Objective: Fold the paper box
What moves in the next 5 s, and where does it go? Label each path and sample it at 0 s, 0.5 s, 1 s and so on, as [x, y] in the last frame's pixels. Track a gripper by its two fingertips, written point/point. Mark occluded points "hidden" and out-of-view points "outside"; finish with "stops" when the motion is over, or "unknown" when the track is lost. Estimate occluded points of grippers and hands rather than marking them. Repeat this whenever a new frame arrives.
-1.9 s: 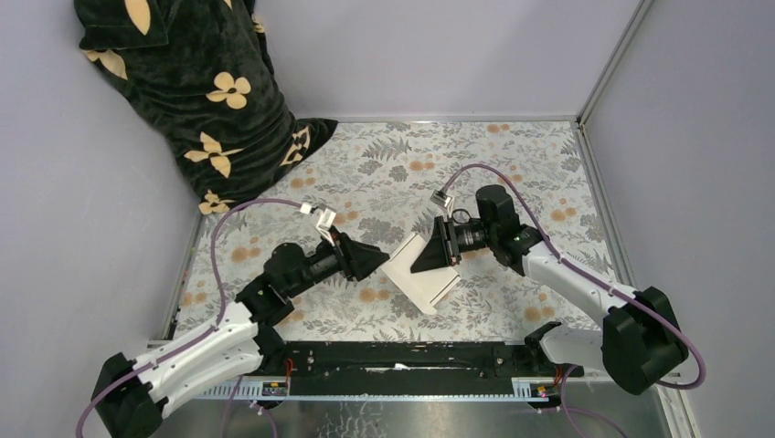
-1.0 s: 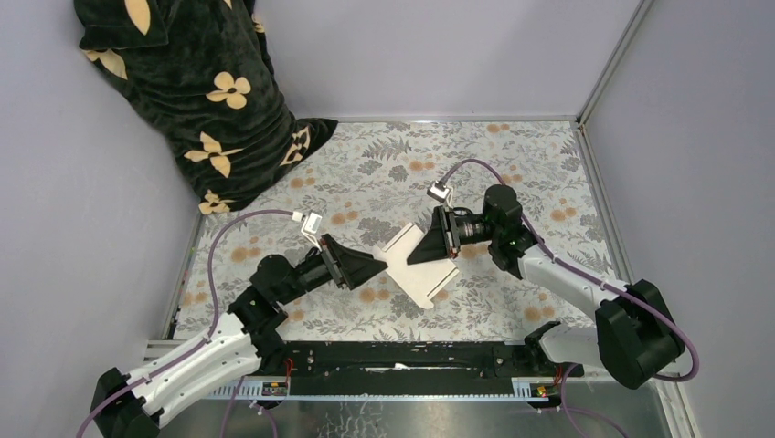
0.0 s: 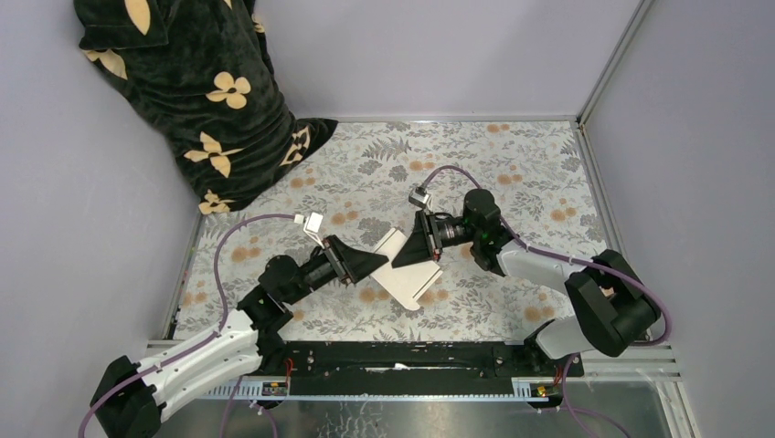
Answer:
white paper box: [406, 269] [400, 263] [388, 258] [393, 252] [399, 241] [401, 238] [391, 238] [391, 236] [397, 235] [402, 298] [405, 335]
robot's left gripper: [383, 256]/[388, 257] [383, 250]/[386, 250] [367, 246]/[372, 245] [379, 233]/[388, 229] [383, 225]/[390, 221] [382, 222]/[389, 217] [382, 221]/[389, 216] [378, 221]/[390, 214] [361, 219]/[376, 217] [351, 244]/[363, 253] [356, 286]/[361, 303]
robot's right gripper: [392, 264]/[392, 266] [390, 258]/[389, 261] [400, 223]/[407, 224] [421, 262]/[440, 248] [396, 274]/[417, 257] [382, 274]/[409, 255] [397, 253]/[414, 243] [401, 251]/[410, 245] [413, 250]/[421, 242] [419, 308]/[423, 298] [426, 338]/[427, 328]

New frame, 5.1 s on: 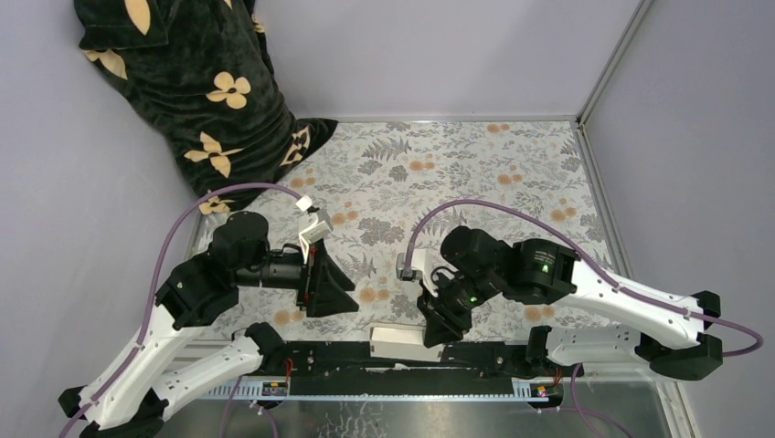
white paper box: [406, 342] [400, 342] [396, 342] [394, 342] [400, 342] [403, 339] [392, 334] [393, 335] [391, 328] [387, 317] [388, 303]
robot's left gripper: [357, 291]/[361, 309] [373, 313]/[376, 333] [377, 308]/[381, 330] [378, 316]/[381, 341] [381, 312]/[385, 343] [383, 299]/[392, 330] [385, 296]/[393, 329] [382, 285]/[391, 318] [378, 284]/[386, 317] [374, 281]/[380, 316] [372, 283]/[378, 318]
robot's right gripper: [425, 342]/[426, 332] [417, 338]/[418, 329] [412, 333]/[411, 324] [413, 334]/[412, 326] [417, 334]/[416, 326] [422, 330]/[421, 322] [411, 327]/[410, 319] [413, 327]/[411, 319] [413, 324]/[411, 316] [410, 316]/[409, 308] [408, 301]/[407, 292]

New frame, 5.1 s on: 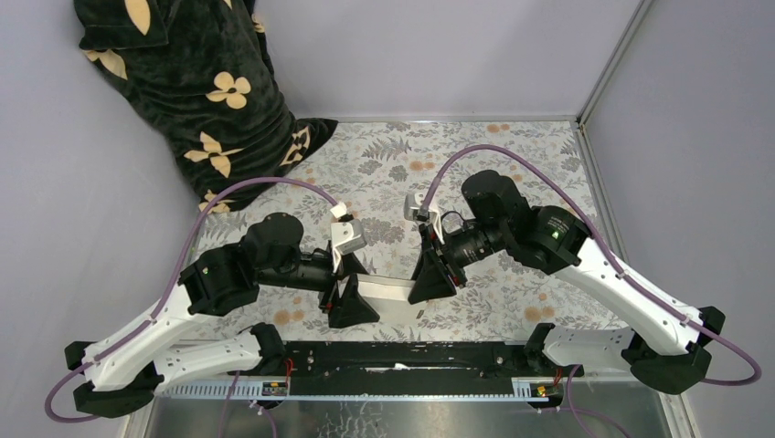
white paper box: [390, 300] [391, 301] [391, 294] [383, 298] [398, 290] [402, 292] [404, 296] [412, 296] [419, 290] [415, 274] [411, 269]
robot's left gripper: [375, 285]/[381, 318] [378, 286]/[384, 310] [382, 289]/[386, 302] [381, 285]/[388, 295] [401, 263]/[409, 270] [392, 288]/[399, 296] [396, 303]/[402, 310] [398, 302]/[405, 309] [409, 296]/[418, 304] [396, 279]/[405, 286] [392, 278]/[403, 288]
robot's right gripper: [409, 297]/[408, 288] [410, 299]/[409, 291] [410, 296]/[411, 280] [432, 261]/[449, 248] [441, 265]/[459, 257] [442, 252]/[455, 248] [433, 271]/[442, 266] [428, 274]/[437, 268] [432, 265]/[444, 254] [440, 261]/[453, 252] [432, 256]/[444, 248]

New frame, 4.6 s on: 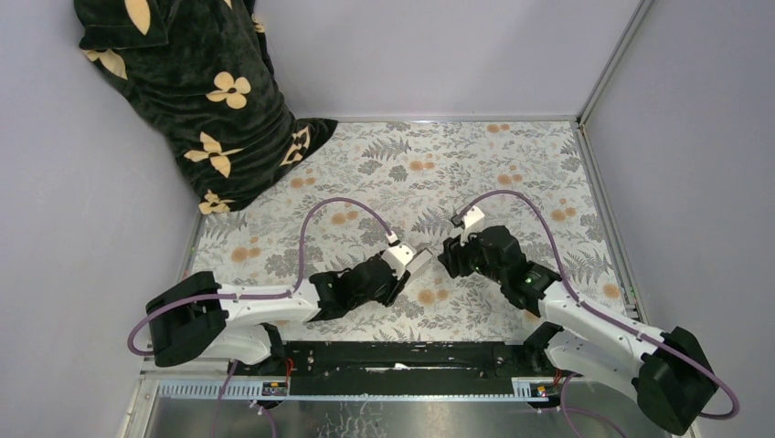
white paper box: [413, 270] [410, 268] [410, 268] [413, 271] [418, 282] [416, 290] [414, 299] [413, 291] [409, 283] stops
robot's left gripper: [395, 278]/[404, 286] [391, 277]/[403, 287] [397, 274]/[405, 281] [401, 271]/[408, 279] [411, 285]/[417, 292] [419, 288]/[420, 295] [415, 278]/[414, 282] [414, 267]/[412, 269] [413, 260]/[412, 261] [412, 256]/[411, 256] [410, 250]/[410, 252]
robot's right gripper: [438, 257]/[452, 247] [430, 255]/[439, 248] [423, 248]/[442, 232] [425, 232]/[445, 225] [434, 247]/[447, 240] [439, 261]/[445, 249] [437, 282]/[437, 269] [432, 287]/[433, 275] [425, 292]/[428, 280] [423, 290]/[424, 286] [422, 287]/[423, 282]

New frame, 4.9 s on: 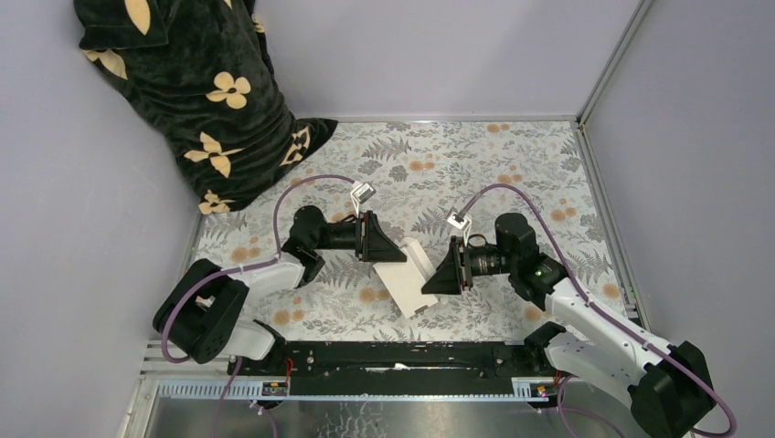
white paper box: [407, 278] [415, 276] [425, 291] [430, 322] [433, 347] [432, 350] [430, 354] [430, 349] [418, 341] stops
robot's left gripper: [410, 253]/[409, 253] [403, 243]/[406, 248] [390, 247]/[395, 255] [392, 306]/[391, 323] [396, 328]/[392, 347] [408, 331]/[401, 350] [410, 333]/[406, 345] [416, 327]/[411, 339] [418, 320]/[416, 329] stops
robot's right gripper: [422, 289]/[423, 284] [427, 283]/[429, 278] [443, 297]/[445, 291] [447, 323]/[448, 317] [449, 351]/[448, 345] [443, 356]/[442, 350] [443, 355]/[443, 348] [443, 349]/[443, 342] [432, 341]/[432, 334] stops

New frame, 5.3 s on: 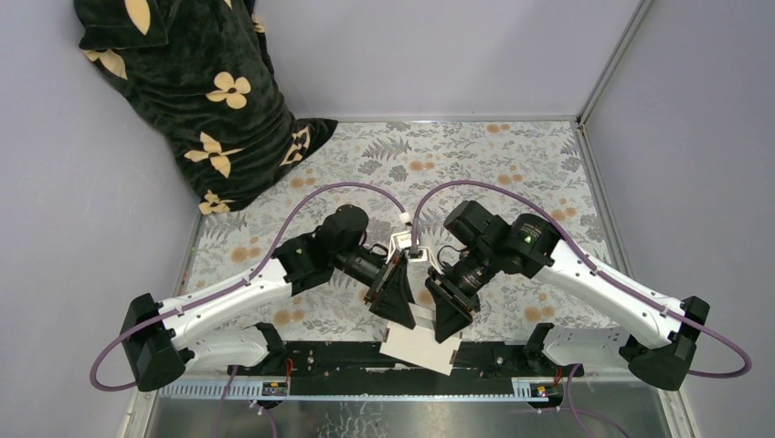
white paper box: [423, 338] [423, 336] [425, 330] [422, 314] [416, 299] [415, 295] [419, 295] [427, 273] [432, 250] [426, 255] [421, 261]
robot's left gripper: [420, 320]/[418, 329] [417, 323]/[417, 328] [421, 317]/[421, 322] [416, 307]/[419, 312] [409, 276]/[414, 281] [409, 292]/[413, 298] [409, 292]/[413, 298] [418, 280]/[422, 286] [434, 218]/[438, 223] [433, 233]/[435, 238] [412, 253]/[412, 257]
robot's right gripper: [436, 337]/[437, 330] [436, 334]/[437, 327] [438, 333]/[440, 320] [442, 277]/[458, 260] [457, 262]/[476, 254] [441, 256]/[452, 249] [440, 265]/[447, 259] [455, 271]/[467, 266] [467, 251]/[486, 249] [477, 225]/[494, 223] [461, 244]/[472, 240]

